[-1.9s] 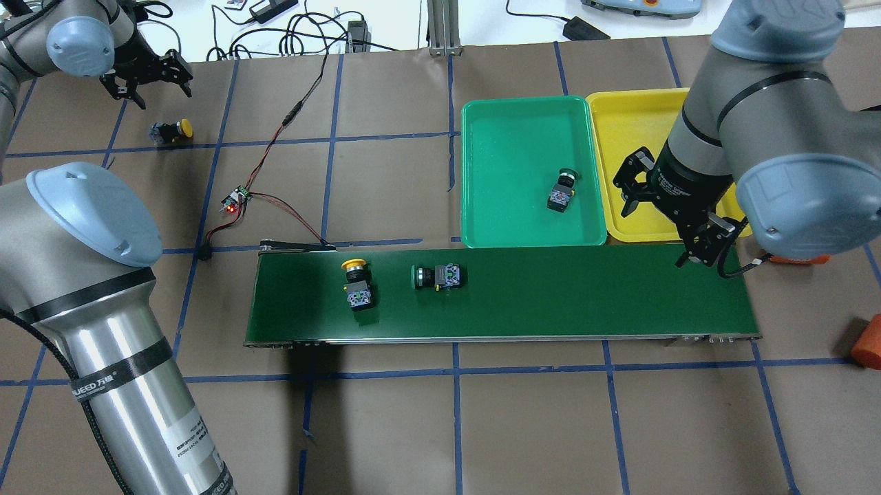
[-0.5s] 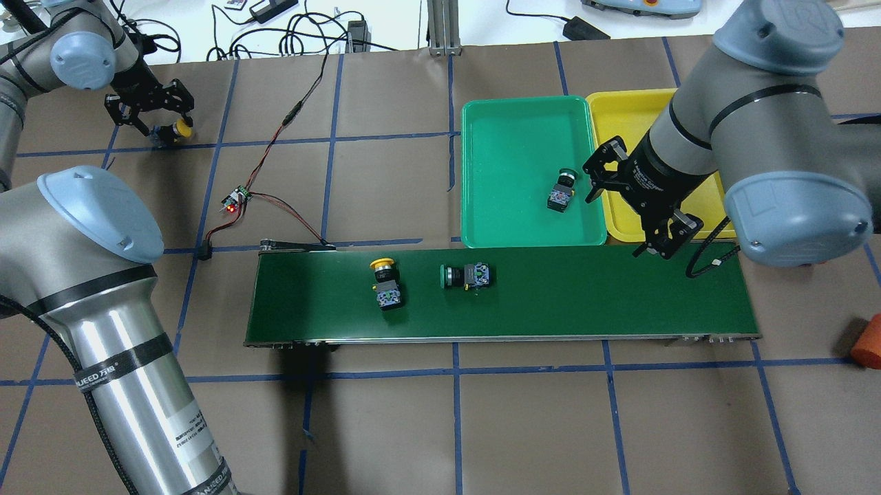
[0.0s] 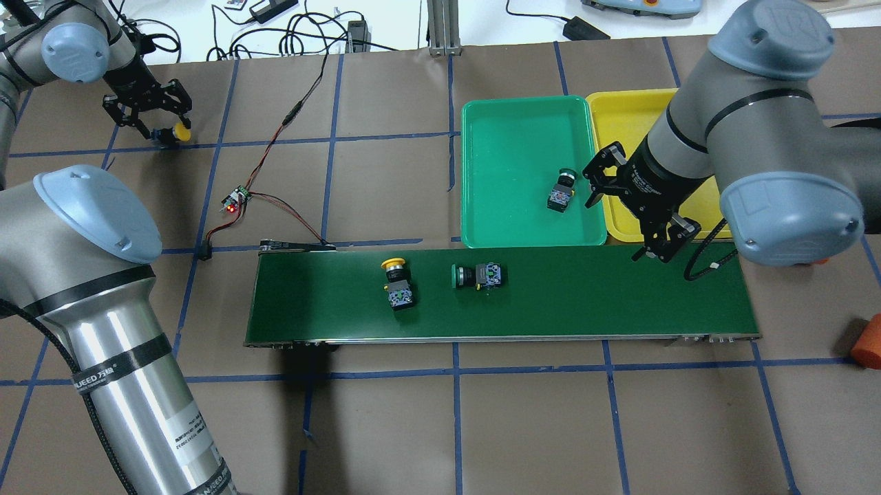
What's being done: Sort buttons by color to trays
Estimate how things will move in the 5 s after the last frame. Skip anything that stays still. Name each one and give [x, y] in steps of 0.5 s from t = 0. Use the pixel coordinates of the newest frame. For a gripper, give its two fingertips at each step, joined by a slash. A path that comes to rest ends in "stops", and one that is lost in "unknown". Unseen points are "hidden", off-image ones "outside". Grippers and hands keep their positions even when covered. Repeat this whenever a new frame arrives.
yellow-capped push button: [398, 283] [405, 283] [416, 283] [428, 283] [438, 282] [448, 282] [457, 282] [467, 282] [476, 282] [488, 282] [498, 282]
green-capped push button: [478, 276] [485, 276] [496, 276] [508, 275] [518, 275] [528, 275] [537, 274] [546, 274] [552, 254] [551, 207] [518, 207]
yellow-capped push button: [171, 135] [172, 135] [170, 136] [170, 135] [170, 137] [171, 139] [171, 139] [171, 139] [172, 139] [173, 136] [195, 123]
robot's left gripper: [151, 136]/[186, 128] [155, 135]/[185, 128] [159, 135]/[182, 129] [157, 130]/[178, 125] [158, 125]/[171, 122] [141, 121]/[172, 119] [130, 128]/[169, 133] [146, 134]/[184, 137] [151, 141]/[188, 143] [159, 140]/[189, 142] [167, 127]/[203, 121]
robot's right gripper: [594, 205]/[635, 253] [589, 221]/[627, 270] [584, 232]/[621, 281] [577, 242]/[612, 290] [556, 242]/[589, 288] [547, 247]/[580, 292] [545, 254]/[578, 297] [544, 260]/[576, 301] [552, 258]/[567, 277] [551, 197]/[566, 217] [539, 148]/[569, 184]

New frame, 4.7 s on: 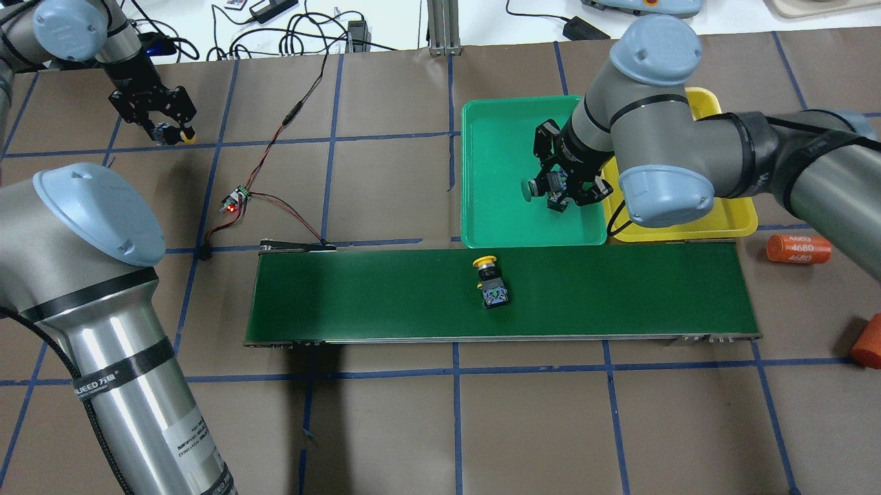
yellow-capped push button: [491, 282] [501, 282] [509, 281] [520, 281] [530, 281] [537, 281] [549, 281] [560, 281] [569, 282] [579, 277] [608, 213]
green-capped push button: [548, 186] [502, 218] stops
yellow-capped push button: [173, 133] [206, 117] [217, 151] [244, 218] [283, 250] [305, 272] [317, 287] [328, 295] [336, 295] [349, 294] [360, 294]
robot's left gripper: [158, 139]/[190, 138] [185, 122]/[223, 116] [198, 162]/[242, 155] [227, 227]/[270, 221] [276, 259]/[318, 255] [274, 270]/[327, 266] [258, 229]/[315, 224] [221, 167]/[286, 161] [192, 149]/[261, 141] [188, 151]/[258, 145] [183, 151]/[255, 145]
robot's right gripper: [547, 178]/[562, 198] [540, 142]/[573, 181] [570, 154]/[624, 181] [580, 182]/[646, 186] [581, 192]/[646, 195] [576, 227]/[639, 230] [560, 258]/[618, 259] [546, 274]/[602, 275] [543, 285]/[598, 287] [565, 283]/[592, 283] [593, 221]/[621, 222]

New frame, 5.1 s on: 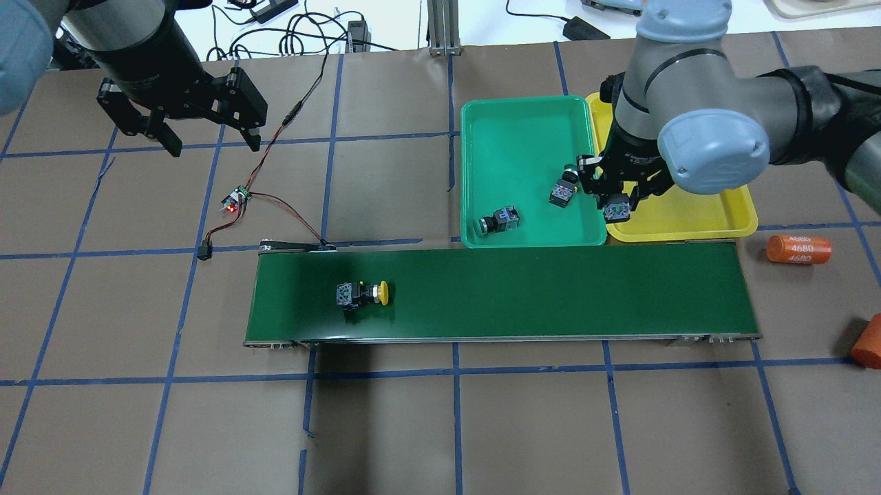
yellow-capped push button: [614, 201] [677, 165] [674, 186] [674, 186] [674, 186] [674, 186] [674, 186] [674, 186] [674, 186] [674, 186] hidden
yellow-capped push button: [362, 294] [372, 294] [381, 294] [391, 294] [402, 294] [412, 293] [421, 293] [431, 293] [443, 293] [456, 293] [467, 292]
robot's right gripper: [602, 207]/[630, 208] [676, 162]/[703, 162] [684, 162]/[743, 163] [689, 191]/[759, 193] [679, 208]/[750, 210] [674, 206]/[744, 209] [673, 206]/[744, 212] [682, 198]/[747, 234] [664, 194]/[717, 240] [638, 194]/[681, 245] [626, 194]/[666, 245]

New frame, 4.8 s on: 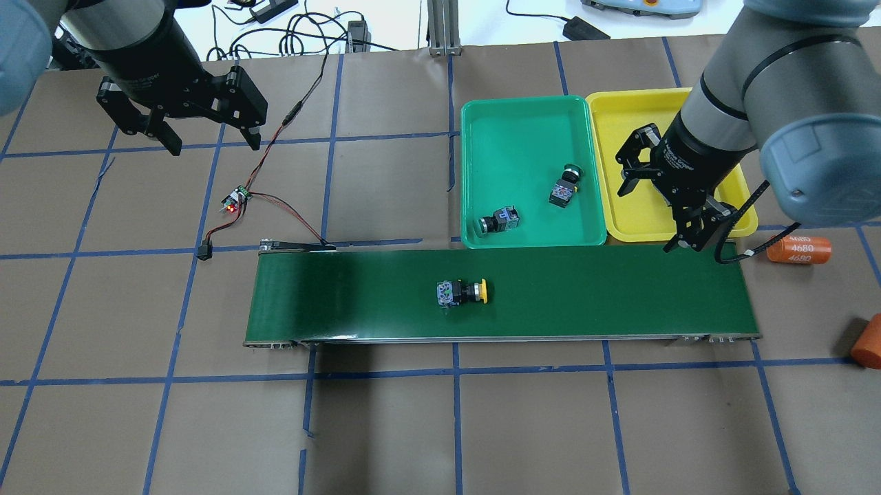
yellow-capped push button: [463, 293] [474, 292] [485, 292] [496, 292] [508, 292] [520, 292] [531, 292] [542, 292] [554, 289] [565, 285] [577, 279]
robot's right gripper: [627, 195]/[668, 246] [622, 187]/[658, 240] [597, 196]/[629, 249] [580, 212]/[608, 265] [573, 240]/[600, 292] [569, 261]/[595, 313] [547, 267]/[569, 317] [543, 263]/[565, 313] [551, 261]/[573, 309] [557, 267]/[578, 309] [576, 263]/[586, 283]

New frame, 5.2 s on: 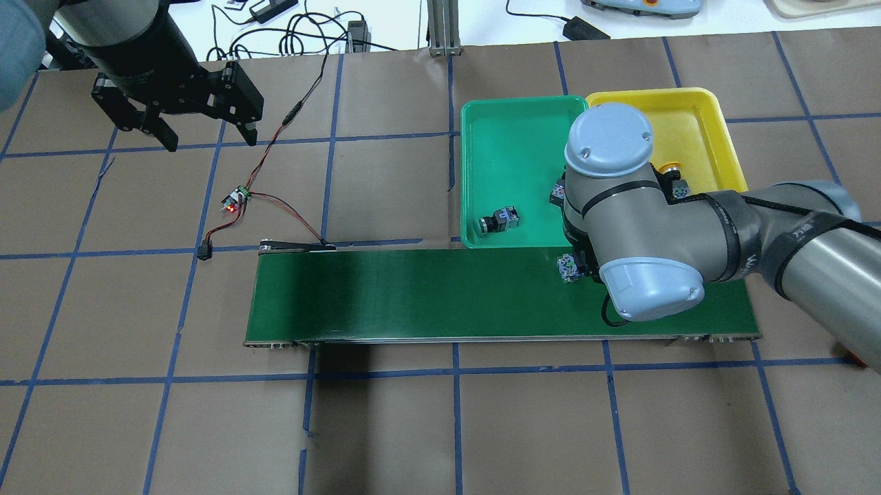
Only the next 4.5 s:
yellow-capped push button: [582, 265] [622, 208] [662, 169] [649, 180] stops
robot's right gripper: [582, 251]/[592, 271] [625, 190]/[640, 206] [659, 152]/[677, 163] [659, 125]/[710, 152] [687, 156]/[757, 182] [647, 191]/[720, 211] [636, 199]/[710, 213] [600, 213]/[671, 221] [624, 234]/[697, 232] [631, 212]/[707, 212]

